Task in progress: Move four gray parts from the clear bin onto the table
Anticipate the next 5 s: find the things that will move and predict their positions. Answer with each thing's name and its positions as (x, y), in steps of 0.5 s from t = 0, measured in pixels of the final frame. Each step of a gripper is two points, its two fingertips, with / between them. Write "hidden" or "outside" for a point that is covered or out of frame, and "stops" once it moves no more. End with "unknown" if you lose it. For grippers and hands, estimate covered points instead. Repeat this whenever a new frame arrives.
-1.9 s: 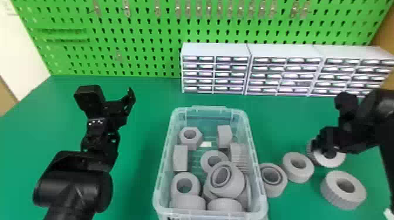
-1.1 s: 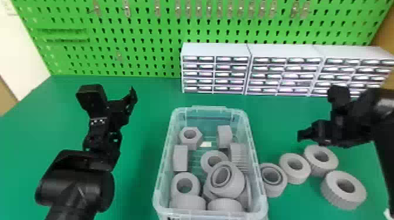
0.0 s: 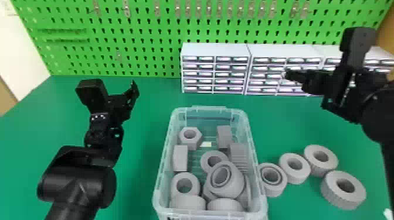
robot's left gripper: (107, 84)/(134, 82) (103, 86)/(130, 83) (100, 86)/(127, 82) (99, 74)/(126, 69) (102, 71)/(129, 66) (101, 71)/(127, 66) (99, 74)/(125, 69) (101, 75)/(127, 70) (103, 78)/(129, 73) stops
robot's right gripper: (288, 70)/(308, 71) (297, 66)/(319, 65) (329, 63)/(355, 63) (351, 65)/(380, 65) (369, 74)/outside (365, 79)/outside (349, 81)/(378, 81) (349, 83)/(377, 82) (347, 82)/(375, 82) (348, 82)/(376, 82) (342, 83)/(370, 82)

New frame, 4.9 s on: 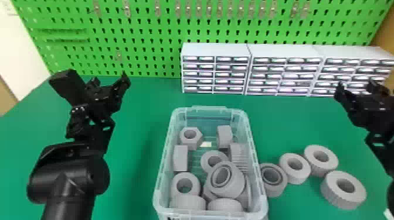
robot's left gripper: (101, 78)/(126, 73) (102, 79)/(127, 75) (103, 80)/(128, 75) (104, 81)/(129, 76) (106, 82)/(131, 78) (107, 83)/(132, 79) (106, 84)/(131, 79) (105, 83)/(130, 78) (102, 80)/(128, 75) stops
robot's right gripper: (343, 82)/(370, 81) (340, 84)/(367, 84) (342, 86)/(369, 85) (340, 85)/(367, 85) (342, 86)/(369, 86) (344, 87)/(372, 87) (345, 88)/(372, 87) (343, 89)/(370, 88) (339, 88)/(365, 87) stops

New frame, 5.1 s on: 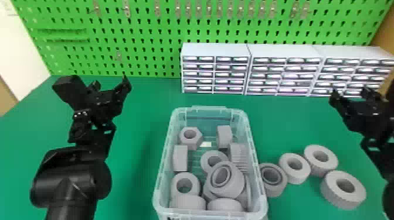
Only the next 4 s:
robot's left gripper: (102, 81)/(127, 76) (103, 81)/(128, 77) (109, 78)/(134, 75) (112, 73)/(138, 73) (108, 74)/(135, 73) (108, 76)/(134, 75) stops
robot's right gripper: (337, 88)/(364, 87) (336, 88)/(362, 87) (336, 88)/(362, 87) (334, 87)/(361, 86) (333, 88)/(359, 87) (331, 89)/(357, 88) (327, 87)/(353, 86) (327, 88)/(353, 87) (330, 88)/(356, 86)

